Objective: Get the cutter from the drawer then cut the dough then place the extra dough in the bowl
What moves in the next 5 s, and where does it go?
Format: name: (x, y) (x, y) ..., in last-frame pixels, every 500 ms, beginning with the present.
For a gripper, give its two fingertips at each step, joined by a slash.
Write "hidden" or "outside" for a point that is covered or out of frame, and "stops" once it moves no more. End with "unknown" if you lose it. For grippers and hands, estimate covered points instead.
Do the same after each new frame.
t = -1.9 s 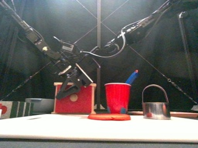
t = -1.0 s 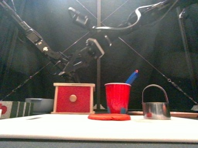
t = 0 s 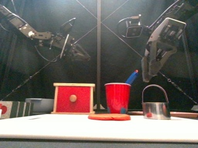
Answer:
round metal cutter with handle: (156, 105) (155, 105) (155, 105) (142, 100) (126, 93) (118, 93) (115, 95) (112, 98) (110, 100) stops
left gripper: (90, 59)/(88, 61) (90, 59)/(87, 61) (89, 59)/(87, 62) (88, 61)/(86, 63) (87, 62)/(85, 65) (85, 64)/(83, 67) (84, 66)/(81, 69) (82, 69)/(79, 71) (81, 70)/(78, 73) (80, 70)/(78, 73) (81, 68)/(78, 74)
right gripper: (146, 82)/(144, 78) (148, 88)/(145, 87) (149, 94)/(147, 95) (139, 90)/(136, 90) (125, 82)/(122, 83) (117, 81)/(115, 81) (113, 83)/(111, 83) (109, 86)/(108, 85) (106, 88)/(105, 88) (104, 90)/(102, 91) (98, 76)/(96, 75)

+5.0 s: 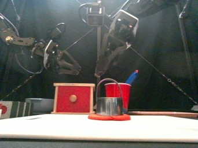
left gripper: (81, 68)/(78, 74) (93, 65)/(91, 72) (103, 74)/(100, 80) (106, 85)/(103, 90) (105, 91)/(102, 94) (105, 92)/(102, 95) (105, 94)/(102, 97) (106, 95)/(103, 98) (107, 98)/(104, 100) (107, 99)/(104, 101) (106, 99)/(102, 101)
right gripper: (98, 76)/(96, 75) (116, 68)/(116, 69) (119, 74)/(121, 76) (114, 82)/(116, 84) (112, 85)/(114, 87) (111, 89)/(113, 90) (110, 92)/(112, 93) (111, 96)/(113, 96) (111, 99)/(113, 100) (110, 101)/(112, 101) (109, 100)/(111, 101)

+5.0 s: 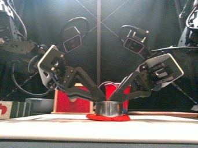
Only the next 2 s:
left gripper: (106, 99)/(102, 101) (113, 100)/(106, 100) (116, 78)/(104, 79) (102, 72)/(99, 77) (89, 96)/(86, 98)
right gripper: (109, 100)/(111, 101) (108, 100)/(109, 100) (102, 100)/(105, 100) (102, 99)/(104, 100) (100, 98)/(97, 96)

